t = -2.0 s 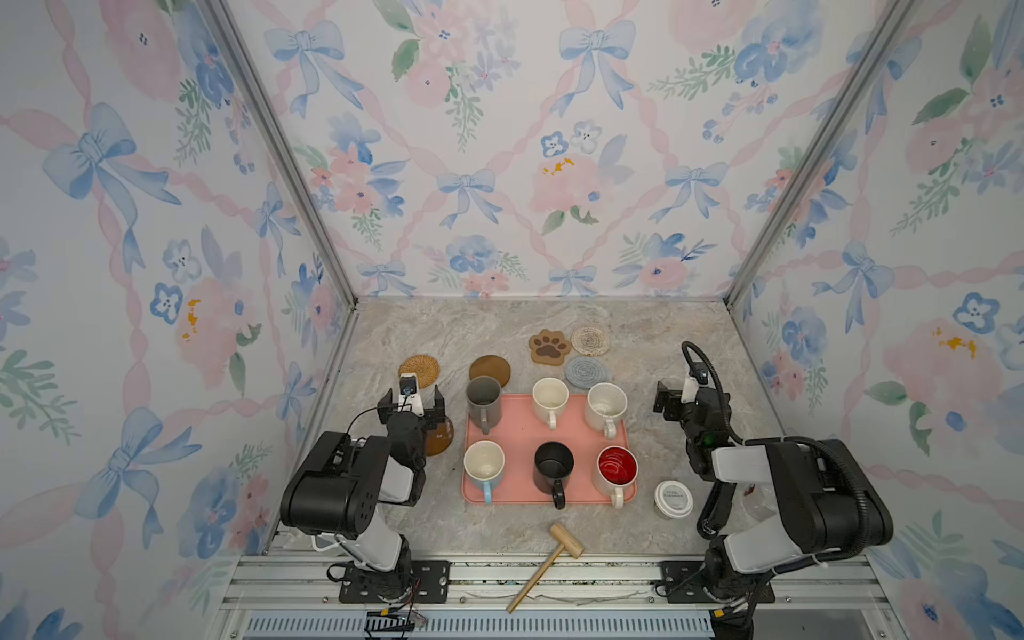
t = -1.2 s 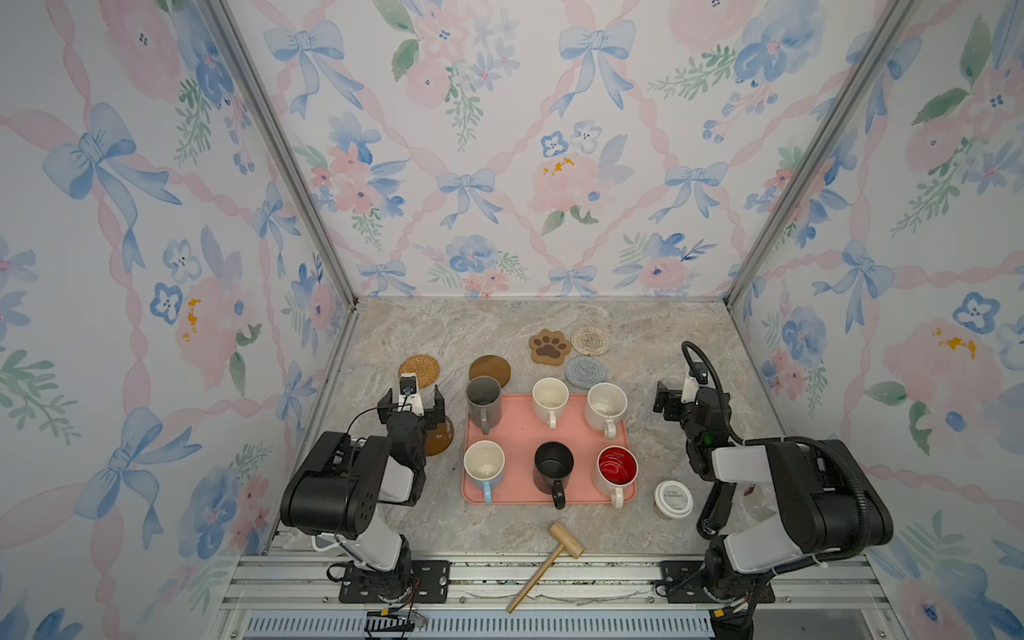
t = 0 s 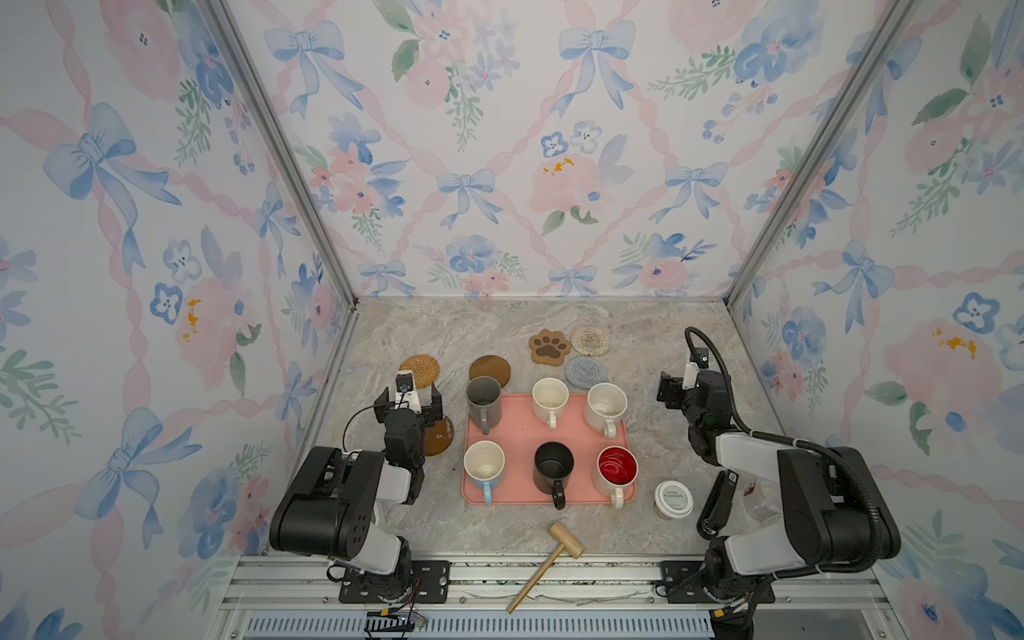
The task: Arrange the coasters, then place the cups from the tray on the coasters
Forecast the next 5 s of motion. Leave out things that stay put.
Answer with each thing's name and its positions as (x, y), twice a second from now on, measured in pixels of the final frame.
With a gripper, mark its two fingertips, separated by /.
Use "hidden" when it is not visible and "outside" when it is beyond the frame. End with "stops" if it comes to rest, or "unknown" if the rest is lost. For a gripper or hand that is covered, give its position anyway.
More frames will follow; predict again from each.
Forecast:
cream woven coaster: (590, 341) (590, 341) (590, 341) (590, 341) (591, 341) (594, 342) (612, 355) (637, 370) (645, 375) stops
robot's left gripper: (390, 388)/(431, 385) (391, 374)/(435, 373) (409, 375)/(449, 381) (408, 377)/(445, 381) (407, 378)/(444, 381) (406, 378)/(443, 380) (406, 378)/(443, 380) stops
robot's right gripper: (663, 374)/(697, 376) (658, 335)/(683, 336) (610, 332)/(620, 334) (587, 332)/(593, 334) (585, 341)/(588, 342) (595, 343)/(596, 344) (617, 355)/(617, 355) (642, 371)/(642, 371) (650, 373)/(650, 373) (653, 378)/(653, 378) (648, 339)/(650, 340)

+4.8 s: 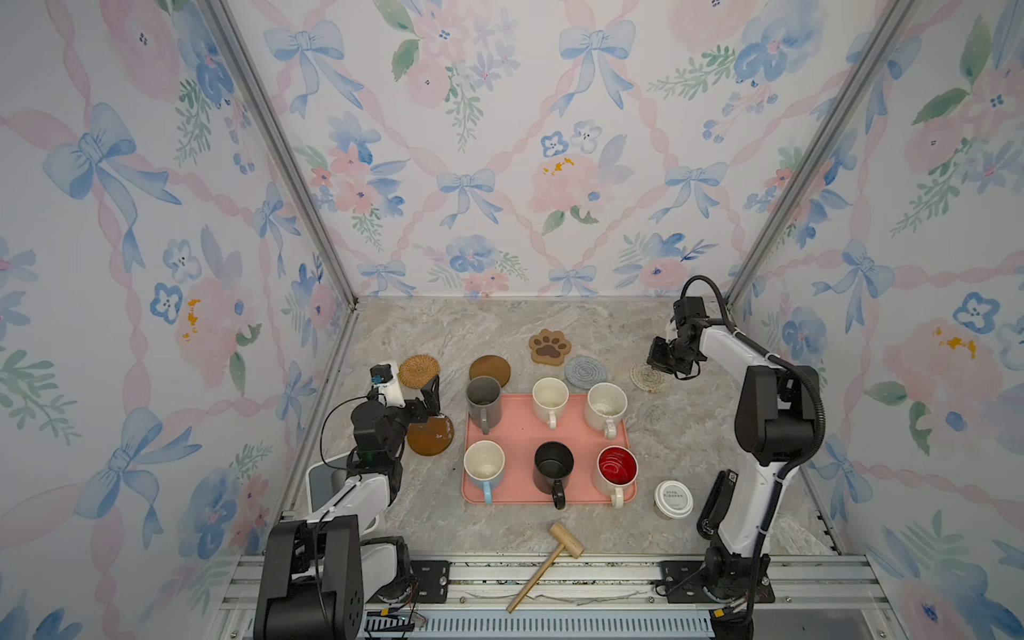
blue-gray round coaster: (586, 373) (586, 373) (586, 373) (595, 373) (604, 373) (616, 374) stops
robot's right gripper: (653, 366)/(653, 366) (608, 336)/(611, 337) (586, 365)/(588, 366) (590, 368)/(590, 368) (610, 368)/(610, 368) (620, 368)/(620, 368) (620, 365)/(620, 365) (588, 333)/(588, 333) (558, 344)/(558, 344) (550, 336)/(550, 336) (557, 343)/(557, 343)

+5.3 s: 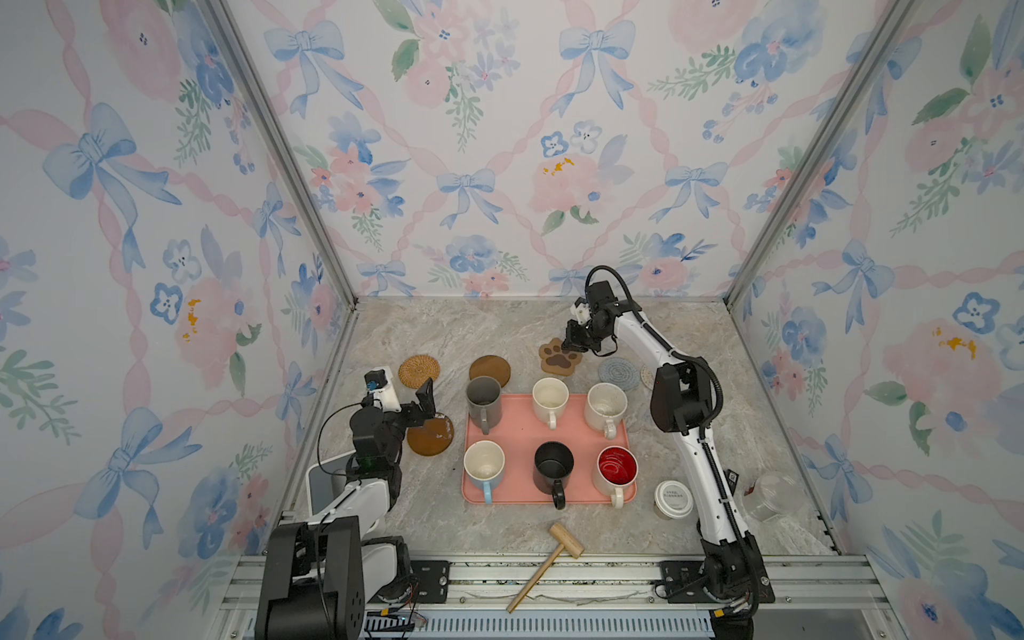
robot's left gripper: (391, 385)/(429, 382) (391, 385)/(429, 382) (391, 385)/(429, 382) (390, 385)/(429, 382) (390, 385)/(428, 382) (395, 384)/(432, 380) (412, 343)/(427, 341) (463, 314)/(464, 314) (480, 331)/(481, 331) (458, 365)/(459, 365) (459, 377)/(460, 376)
robot's right gripper: (563, 348)/(563, 348) (572, 355)/(572, 355) (578, 361)/(578, 361) (579, 362)/(579, 362) (578, 362)/(579, 362) (576, 324)/(576, 324) (561, 330)/(561, 330) (560, 339)/(560, 339) (576, 356)/(576, 356) stops

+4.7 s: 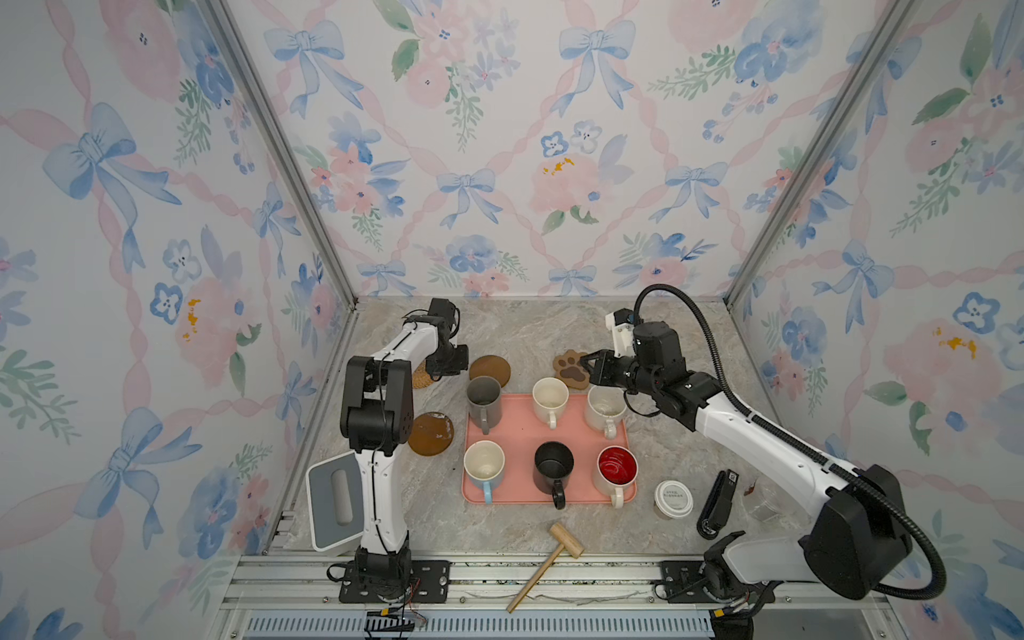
matte brown round coaster: (490, 371) (490, 371) (494, 372) (502, 373) (510, 373) stops
robot's left gripper: (458, 373)/(459, 373) (461, 376)/(463, 376) (469, 375)/(470, 375) (480, 374)/(481, 374) (489, 371)/(490, 371) (497, 367)/(498, 366) (500, 365)/(502, 364) (498, 359)/(499, 359) (485, 357)/(486, 357) (487, 364)/(489, 364) (495, 366)/(496, 366)

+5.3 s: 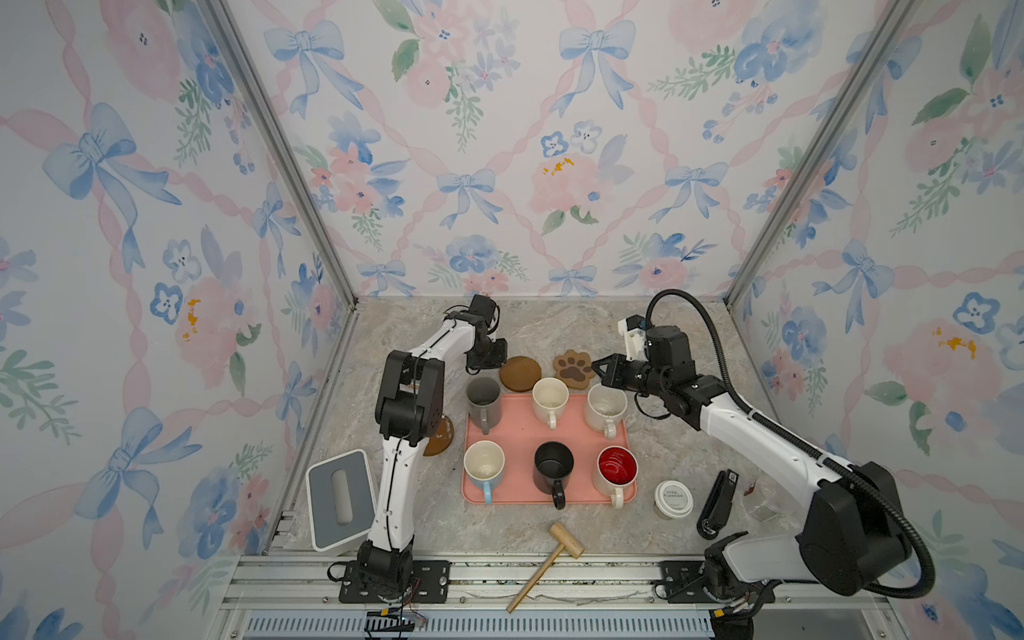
robot's left gripper: (500, 366)/(501, 366) (506, 366)/(507, 366) (511, 365)/(512, 365) (514, 364)/(515, 364) (517, 364)/(518, 364) (501, 352)/(502, 352) (446, 355)/(447, 355) (420, 394)/(421, 393) (418, 421)/(420, 420) (423, 452)/(425, 451) (418, 467)/(419, 467)
robot's right gripper: (593, 365)/(593, 365) (593, 366)/(593, 366) (592, 366)/(592, 366) (592, 367)/(592, 367) (593, 366)/(593, 366) (592, 366)/(592, 366) (585, 366)/(585, 366) (574, 367)/(574, 367) (567, 368)/(567, 368) stops

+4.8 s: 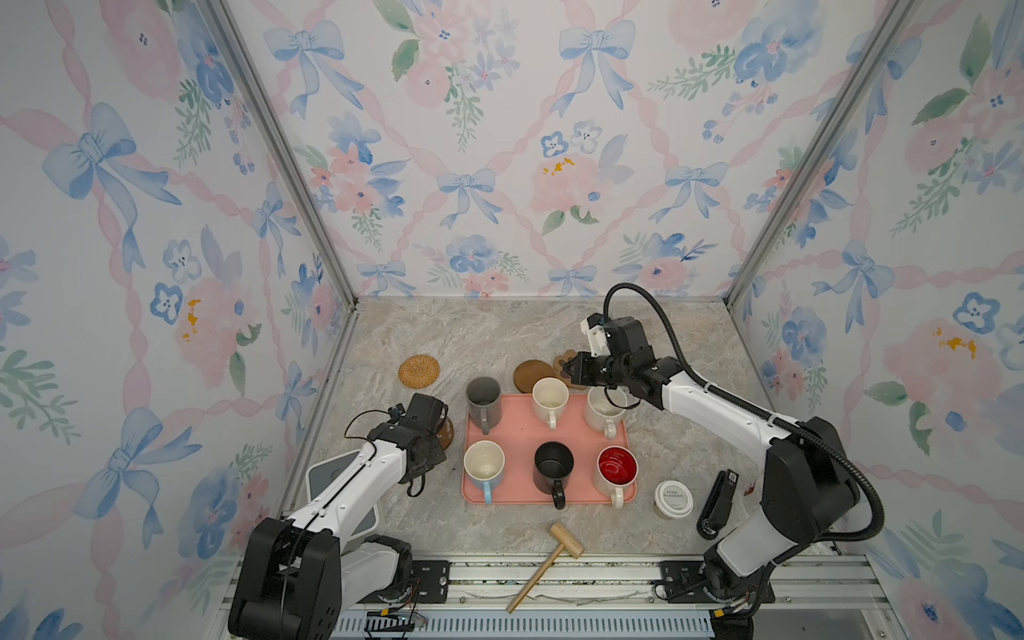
glossy brown round coaster: (430, 434) (430, 434) (430, 432) (438, 424) (447, 409) (455, 390) (468, 379) (485, 374) (492, 373) stops
robot's left gripper: (421, 463)/(422, 462) (413, 467)/(415, 466) (415, 464)/(416, 464) (422, 449)/(423, 448) (431, 431)/(432, 430) (439, 411)/(440, 410) (448, 393)/(449, 392) (463, 383)/(464, 382) (469, 382)/(470, 381) (470, 382)/(471, 381) (458, 349)/(459, 348)

